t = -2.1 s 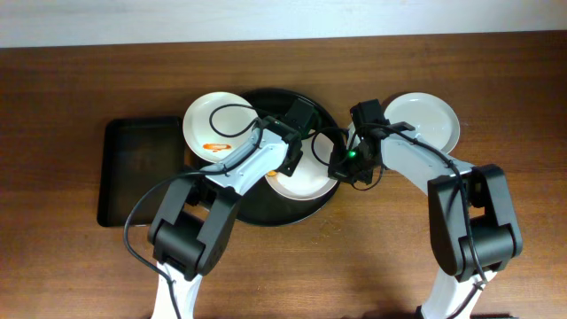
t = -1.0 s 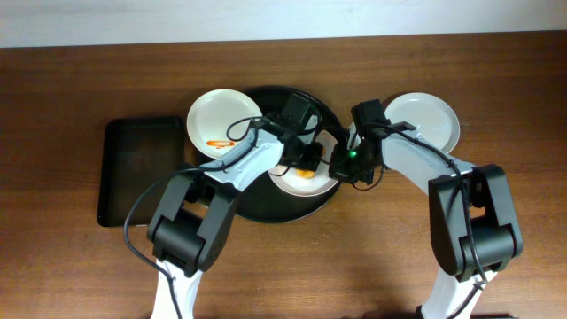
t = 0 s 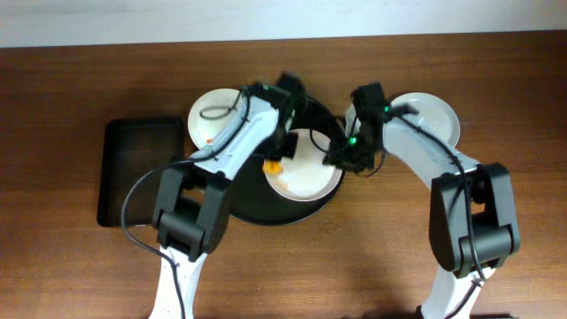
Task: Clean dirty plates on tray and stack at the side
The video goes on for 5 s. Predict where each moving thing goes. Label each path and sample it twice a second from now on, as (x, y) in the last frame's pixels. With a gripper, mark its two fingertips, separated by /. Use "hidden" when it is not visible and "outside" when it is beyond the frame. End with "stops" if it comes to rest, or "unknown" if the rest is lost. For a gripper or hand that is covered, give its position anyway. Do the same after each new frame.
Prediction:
pale pink plate: (303, 165) (303, 165) (303, 165) (303, 164) (303, 165) (307, 148) (312, 121) (307, 123) (341, 113) (422, 97) (418, 120)
orange sponge: (276, 159) (273, 127) stops
robot's left gripper: (278, 162)/(278, 162) (172, 109)/(200, 104) (193, 99)/(220, 95) (207, 97)/(234, 94) stops
robot's right gripper: (324, 162)/(335, 165) (328, 153)/(352, 149) (317, 159)/(335, 152) (317, 156)/(332, 150) (323, 156)/(338, 148) (335, 116)/(335, 116) (322, 98)/(322, 98) (326, 96)/(326, 96) (348, 91)/(348, 91) (465, 107)/(465, 107) (455, 129)/(455, 129)

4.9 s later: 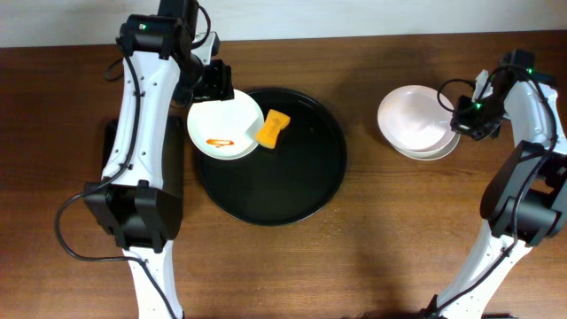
pale green plate: (226, 124) (226, 124) (226, 124) (226, 124) (226, 124) (226, 124) (226, 124) (226, 124) (226, 124) (224, 126) (242, 139)
orange sponge: (273, 128) (273, 128) (273, 128) (273, 129) (273, 129) (273, 132) (274, 136) (239, 95) (175, 93) (151, 135) (152, 153)
robot's left gripper: (207, 98)/(234, 95) (207, 98)/(234, 95) (161, 91)/(195, 87) (156, 92)/(192, 82) (271, 121)/(304, 132) (265, 131)/(290, 140) (269, 133)/(288, 140) (259, 86)/(259, 86) (165, 82)/(165, 82) (150, 147)/(150, 147) (155, 158)/(155, 158)
robot's right gripper: (453, 129)/(454, 129) (458, 131)/(465, 134) (349, 107)/(367, 110) (276, 122)/(314, 120) (452, 109)/(492, 129) (445, 108)/(485, 127) (445, 108)/(486, 127) (415, 107)/(455, 122) (241, 111)/(274, 93) (248, 120)/(258, 114) (292, 112)/(292, 112)

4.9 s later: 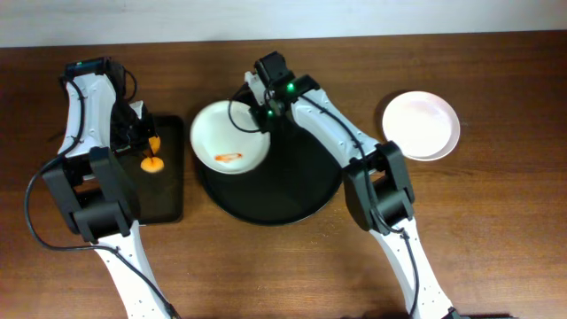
pale green plate: (230, 137) (287, 145) (271, 146) (273, 145) (275, 144) stops
orange sponge: (152, 153) (152, 153) (152, 153) (154, 160) (156, 167) (155, 171) (154, 176) (147, 180) (135, 183) (132, 179) (131, 170)
black rectangular tray: (142, 171) (142, 171) (142, 171) (142, 171) (142, 171) (142, 171) (142, 171) (133, 171) (121, 173) stops
robot's left gripper: (155, 158)/(155, 158) (155, 156)/(155, 156) (153, 157)/(156, 155) (144, 159)/(153, 157) (120, 159)/(152, 146) (155, 183)/(178, 175) (132, 164)/(146, 151) (160, 179)/(184, 171) (141, 181)/(165, 174) (134, 177)/(151, 173) (144, 191)/(144, 191)
robot's right gripper: (266, 120)/(266, 120) (322, 147)/(323, 147) (293, 149)/(328, 137) (293, 137)/(303, 131) (305, 126)/(305, 126) stops

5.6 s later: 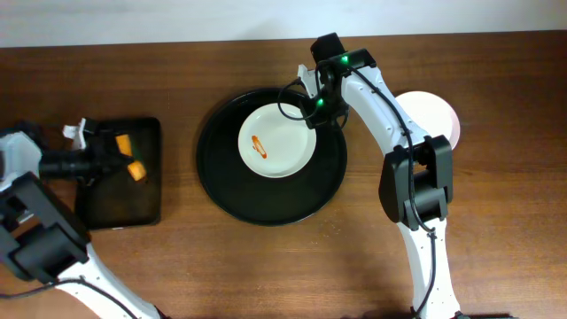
pale green plate: (277, 141) (275, 145) (271, 151) (272, 152) (273, 152) (275, 152) (279, 151) (283, 149) (285, 146) (284, 130) (272, 129)
orange sponge: (130, 158) (130, 172) (124, 177) (118, 180) (124, 177) (130, 175) (155, 170) (179, 167) (159, 141) (161, 132) (147, 142)
black rectangular tray: (119, 173) (119, 173) (119, 173) (119, 173) (119, 173) (119, 173) (123, 172) (147, 170) stops
robot's left gripper: (133, 159)/(133, 159) (107, 175)/(111, 170) (140, 166)/(146, 163) (107, 185)/(120, 178) (102, 192)/(129, 177) (121, 188)/(132, 182) (164, 173)/(165, 173) (185, 170)/(185, 170) (164, 148)/(164, 148) (169, 139)/(169, 139) (146, 132)/(146, 132)
robot's right gripper: (309, 124)/(309, 124) (308, 125)/(310, 124) (302, 127)/(316, 123) (296, 129)/(321, 121) (293, 133)/(318, 125) (302, 141)/(310, 139) (312, 139)/(312, 138) (318, 138)/(319, 138) (318, 129)/(318, 129) (311, 112)/(312, 111) (299, 110)/(299, 109)

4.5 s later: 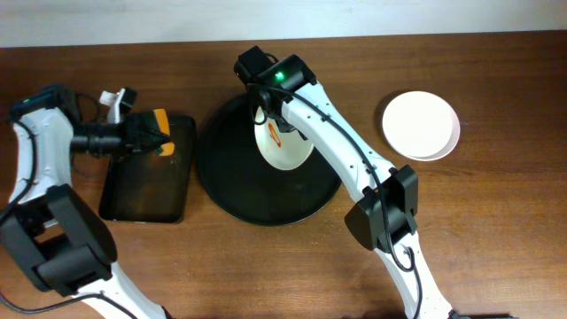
pale green plate: (284, 130) (272, 129) (269, 133) (271, 135) (274, 140) (274, 152) (271, 160) stops
orange sponge: (161, 132) (147, 142) (169, 172) (179, 173) (189, 134) (232, 117) (250, 129) (251, 159) (258, 161) (253, 158) (252, 152)
robot's left gripper: (169, 139)/(169, 139) (146, 132)/(146, 132) (169, 184)/(169, 184) (187, 196)/(187, 196) (179, 141)/(179, 141) (242, 121)/(242, 121) (247, 134)/(247, 134) (253, 166)/(254, 166) (262, 169)/(262, 169) (252, 169)/(252, 169) (245, 154)/(245, 154)
robot's right gripper: (311, 112)/(312, 111) (299, 110)/(299, 109) (297, 119)/(298, 119) (303, 119)/(303, 119) (305, 122)/(305, 122) (311, 139)/(311, 139) (315, 147)/(320, 147) (299, 154)/(299, 154) (297, 157)/(297, 157) stops

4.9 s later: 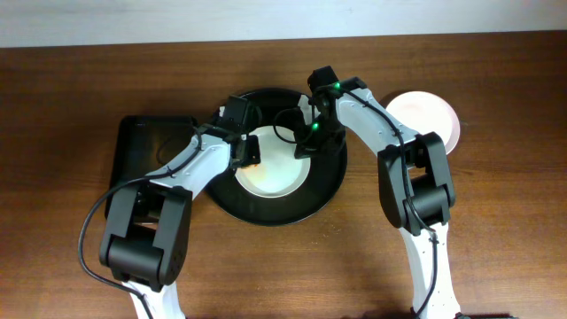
orange sponge: (251, 153) (255, 144) (256, 151) (262, 141) (264, 132) (269, 144) (272, 151) (266, 140) (261, 142) (258, 145) hidden
robot's left gripper: (244, 157)/(244, 157) (250, 143)/(251, 143) (256, 157)/(256, 157) (265, 150)/(266, 150) (268, 131)/(268, 130) (278, 167)/(279, 167) (265, 147)/(265, 147) (259, 135)/(259, 135) (233, 112)/(233, 112) (257, 134)/(258, 134) (185, 86)/(186, 86)

